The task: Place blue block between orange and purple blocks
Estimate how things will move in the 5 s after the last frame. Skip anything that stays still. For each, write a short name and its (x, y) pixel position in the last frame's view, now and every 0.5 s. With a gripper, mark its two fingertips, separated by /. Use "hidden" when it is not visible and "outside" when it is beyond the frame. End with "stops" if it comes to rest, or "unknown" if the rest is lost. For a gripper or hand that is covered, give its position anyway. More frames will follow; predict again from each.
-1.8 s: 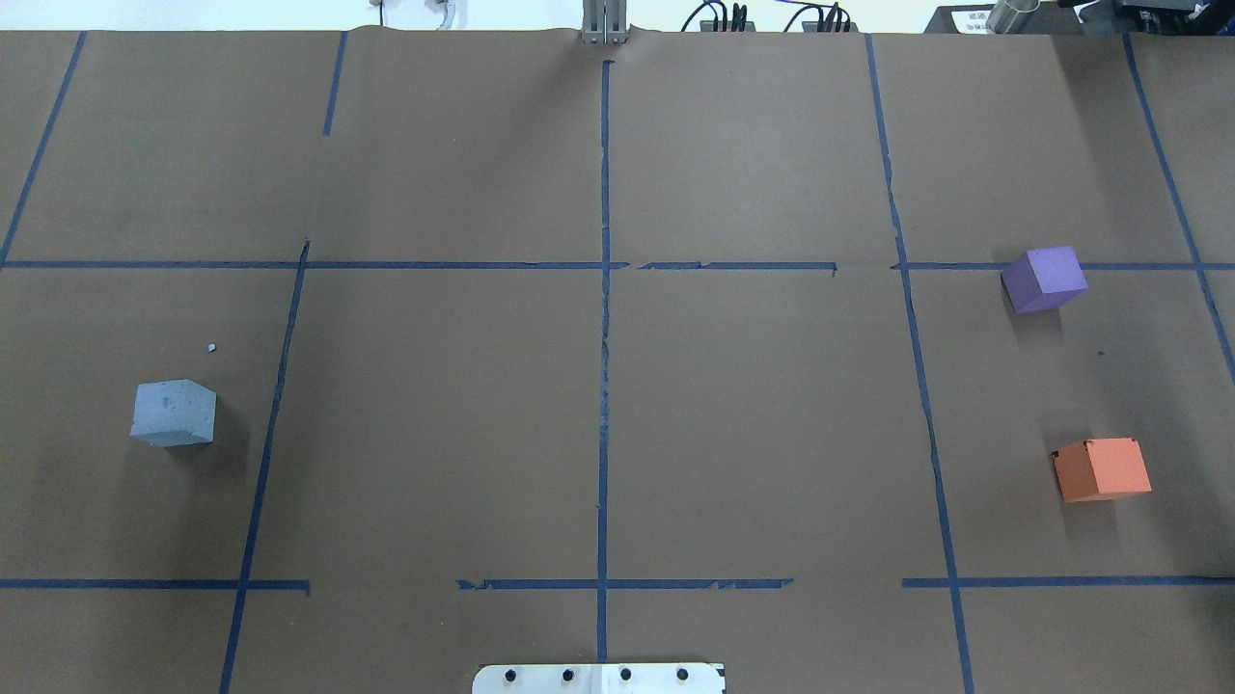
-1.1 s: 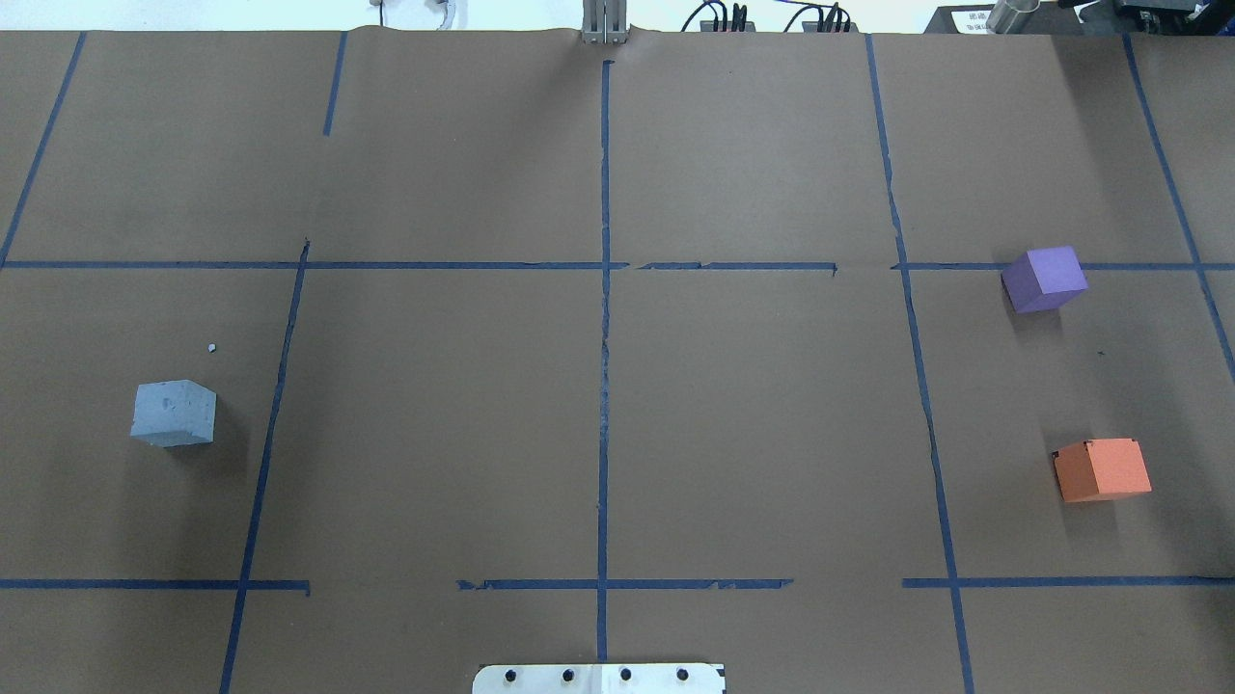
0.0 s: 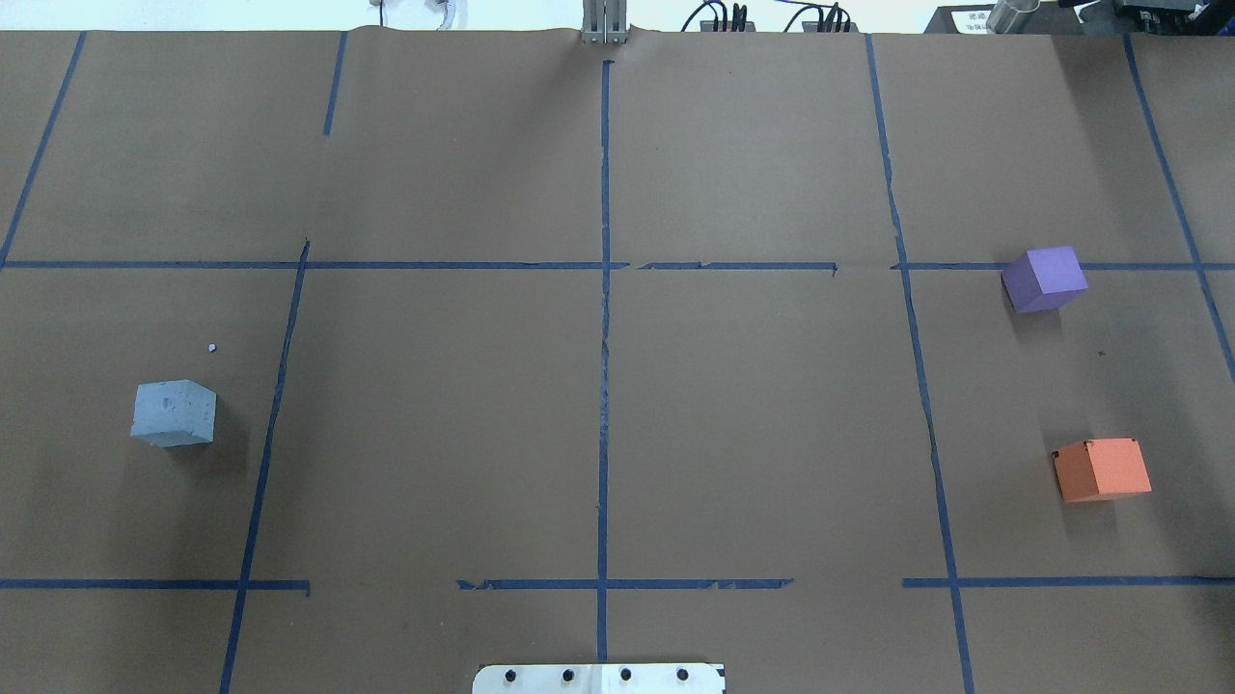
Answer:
light blue block: (174, 413) (174, 413) (174, 413) (174, 413) (174, 413) (188, 404) (218, 387) (304, 378) (451, 378) (598, 378) (606, 380)
robot's left gripper: outside outside outside outside/(19, 315) (76, 389)/(151, 382) (131, 436)/(204, 428) (168, 425)/(224, 421) (329, 356)/(368, 355) (540, 379)/(580, 386) (590, 390)/(629, 397) (580, 374)/(652, 387)
robot's right gripper: outside outside outside outside outside outside outside outside outside outside (1196, 317)/outside

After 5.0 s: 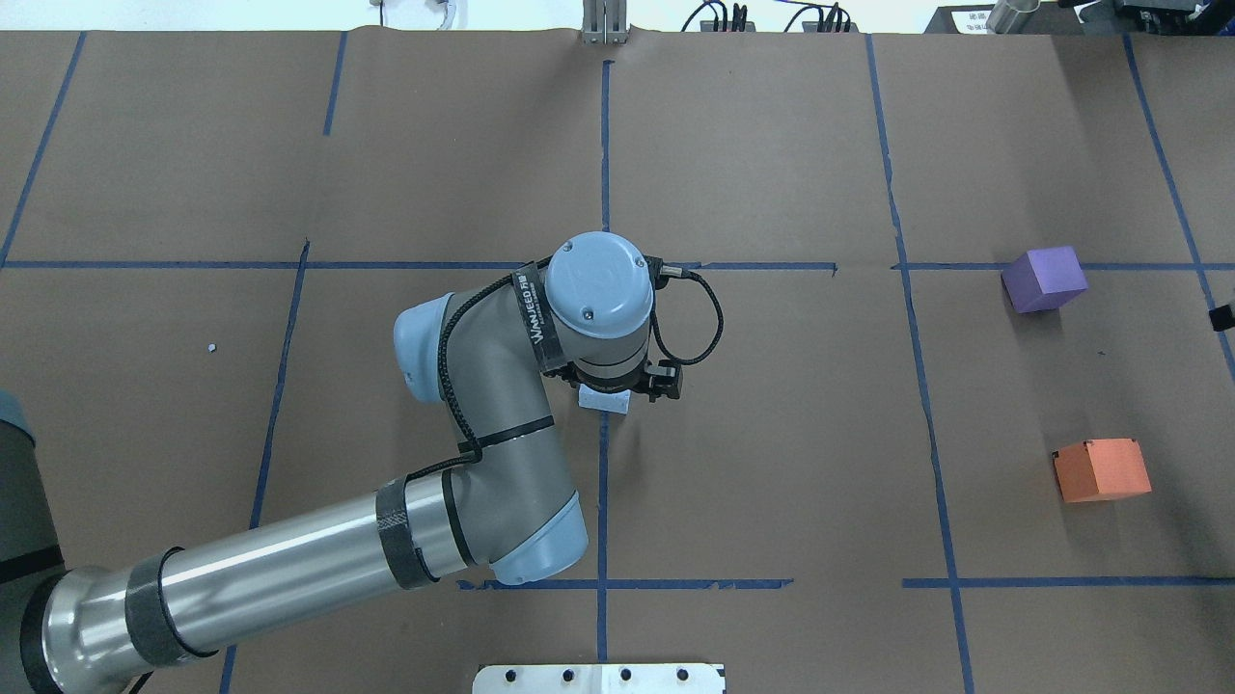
light blue block: (606, 380) (606, 380) (606, 380) (606, 380) (609, 378) (617, 373) (632, 367) (857, 347) (1076, 356) (1114, 361) (1102, 363)
robot's left gripper: (579, 378)/(650, 390) (523, 317)/(603, 324) (358, 287)/(442, 287) (272, 294)/(357, 290) stops
robot's right gripper: (1213, 320)/outside (976, 284)/(1045, 304) (693, 321)/(763, 348) (594, 333)/(662, 361) (575, 354)/(642, 380) (565, 360)/(630, 383) (615, 349)/(655, 365) (828, 331)/(868, 340) (1062, 337)/(1106, 337) (1111, 355)/(1155, 354) (1085, 347)/(1127, 346)

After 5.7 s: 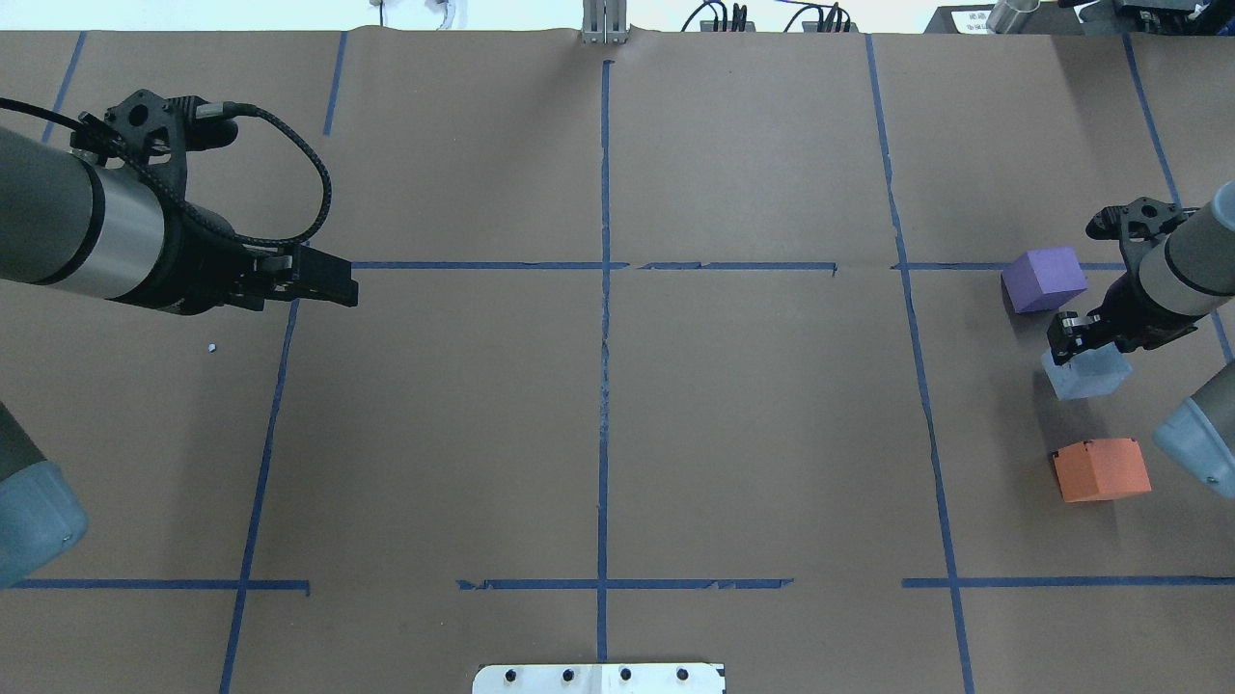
robot's left gripper: (267, 299)/(352, 294) (267, 300)/(353, 296) (268, 300)/(353, 295) (267, 301)/(352, 296) (254, 306)/(339, 303) (194, 314)/(278, 324) (105, 308)/(189, 333) outside/(63, 327) outside outside outside
robot's right gripper: (1057, 358)/(1098, 356) (1044, 360)/(1090, 357) (1034, 350)/(1108, 344) (1130, 325)/(1214, 323) outside outside outside outside stops

